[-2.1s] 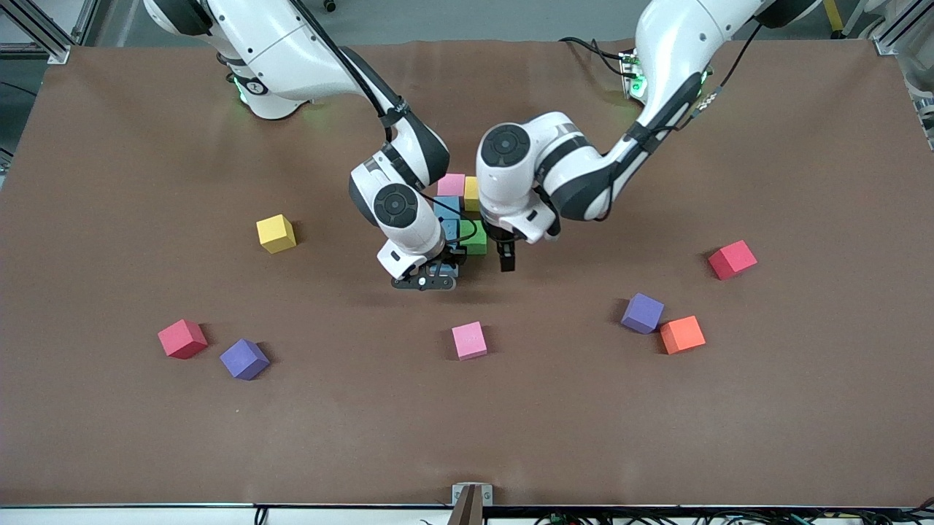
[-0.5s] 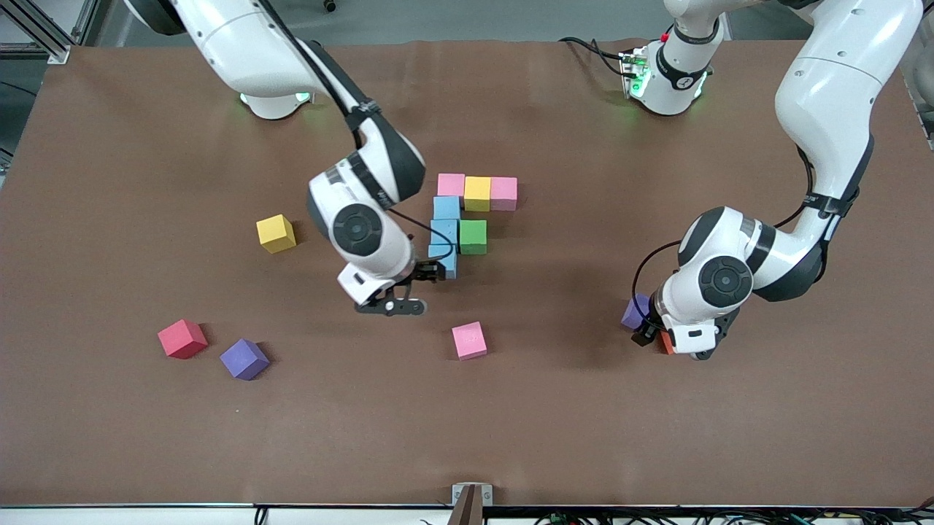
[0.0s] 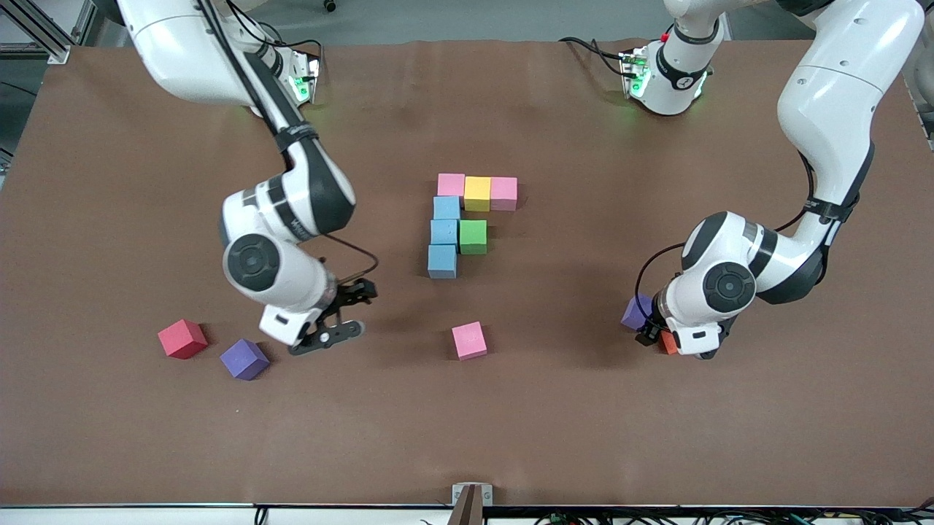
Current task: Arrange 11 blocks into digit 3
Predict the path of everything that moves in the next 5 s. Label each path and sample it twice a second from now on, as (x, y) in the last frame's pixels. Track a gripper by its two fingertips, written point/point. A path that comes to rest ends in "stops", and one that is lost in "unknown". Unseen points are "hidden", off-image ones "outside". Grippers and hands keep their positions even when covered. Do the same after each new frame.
purple block: (642, 314) (641, 313) (589, 297) (537, 282) (516, 264) (510, 251) (508, 242) (506, 241) stops
purple block: (244, 360) (244, 360) (246, 361) (248, 362) (250, 362) (281, 351) (334, 328) (394, 308) (422, 298) (435, 293) (441, 290)
robot's left gripper: (642, 331)/(662, 299) (641, 333)/(659, 302) (611, 324)/(619, 301) (535, 295)/(539, 273) (520, 274)/(518, 252) (516, 256)/(514, 235) (513, 250)/(512, 229) (509, 249)/(508, 229) stops
robot's right gripper: (325, 314)/(367, 300) (252, 352)/(288, 324) (232, 373)/(264, 341) (226, 377)/(256, 347) (234, 373)/(257, 351) (256, 363)/(276, 344) (317, 332)/(340, 319) (383, 307)/(407, 299) (412, 299)/(436, 294) (424, 295)/(448, 293) (428, 292)/(452, 290)

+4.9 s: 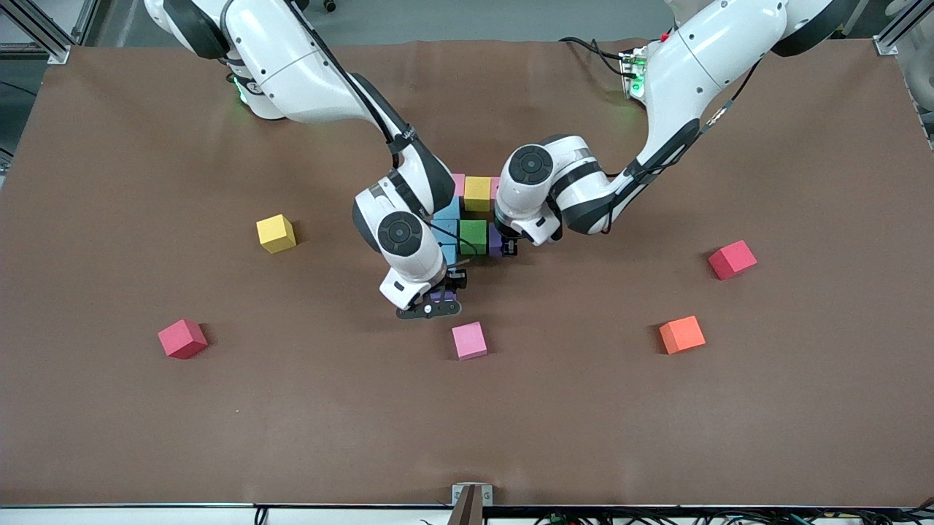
robot's left gripper: (505, 249)/(505, 229) (504, 248)/(504, 228) (502, 248)/(502, 228) (502, 253)/(502, 221) (501, 253)/(501, 218) (501, 259)/(502, 222) (487, 297)/(502, 261) (467, 325)/(495, 299) (455, 338)/(487, 323) (454, 346)/(488, 338) (451, 348)/(485, 341)
robot's right gripper: (429, 293)/(453, 290) (429, 291)/(453, 288) (427, 290)/(456, 286) (419, 294)/(457, 290) (375, 282)/(419, 279) (298, 235)/(347, 233) (190, 209)/(240, 205) (117, 206)/(167, 205) (62, 198)/(118, 199) (27, 195)/(87, 196) (9, 195)/(73, 200)

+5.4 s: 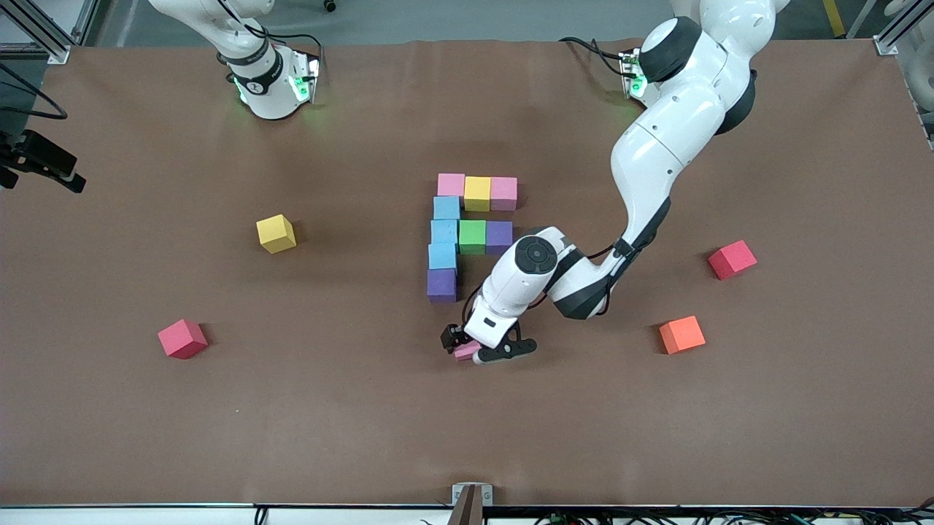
pink block: (467, 341) (466, 347) (483, 347) (494, 334) (495, 322) (490, 310) (483, 299) (477, 291) stops
robot's left gripper: (449, 350)/(481, 344) (454, 353)/(475, 347) (470, 359)/(490, 350) (498, 349)/(511, 330) (502, 333)/(504, 310) (499, 324)/(498, 302) (480, 304)/(479, 283) stops

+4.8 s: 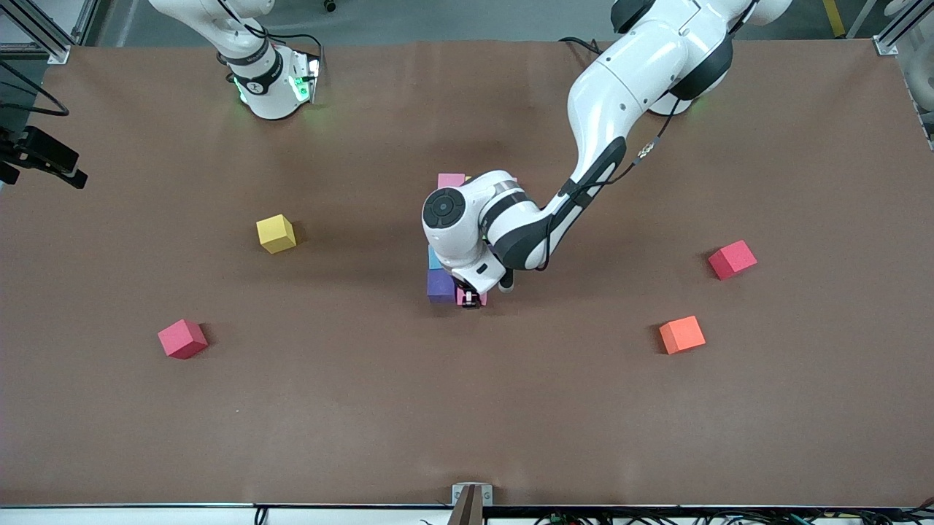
orange block: (682, 335) (682, 335) (682, 335) (682, 335) (682, 335) hidden (682, 335) (681, 335) (681, 335) (677, 335) (647, 331)
robot's left gripper: (477, 302)/(477, 281) (475, 303)/(476, 282) (475, 303)/(476, 281) (472, 309)/(473, 273) (481, 308)/(485, 269) (567, 350)/(585, 308) (655, 361)/(688, 331) (674, 354)/(714, 339) (675, 350)/(714, 338) (665, 344)/(702, 334) (642, 344)/(661, 330)

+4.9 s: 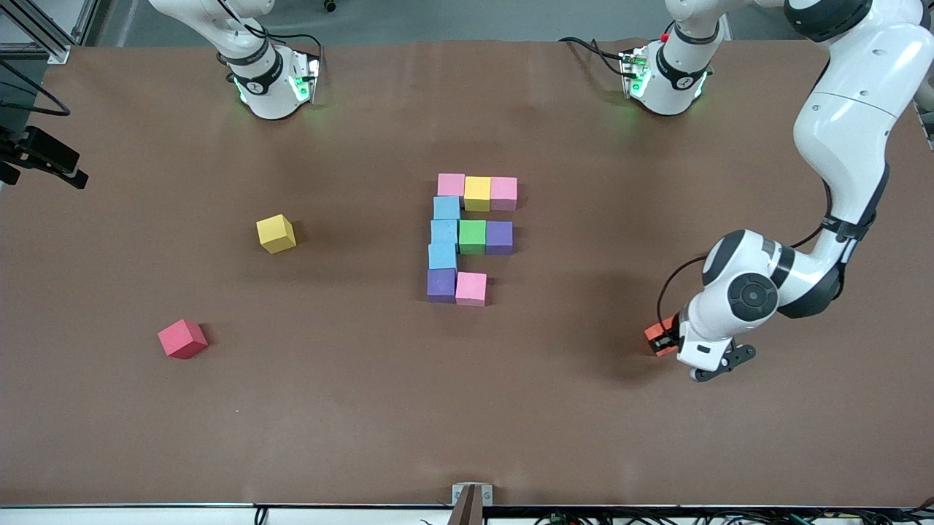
orange block: (667, 335) (587, 317) (527, 294) (512, 290) (503, 289) stops
robot's left gripper: (657, 345)/(679, 334) (584, 331)/(597, 311) (530, 306)/(531, 282) (516, 301)/(514, 278) (508, 300)/(507, 278) (502, 298)/(502, 276) (501, 299)/(501, 274) (493, 303)/(493, 267) (508, 295)/(515, 255) (565, 297)/(592, 259) (618, 300)/(662, 275)

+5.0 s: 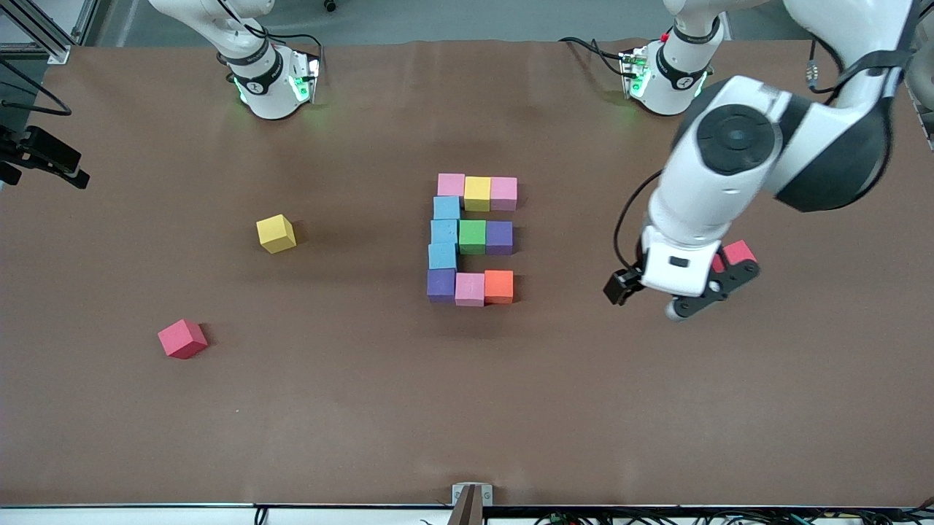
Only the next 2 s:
robot's left gripper: (620, 300)/(665, 275) (714, 267)/(771, 253) (786, 202)/(854, 197) (786, 160)/(852, 155) (777, 159)/(840, 156)

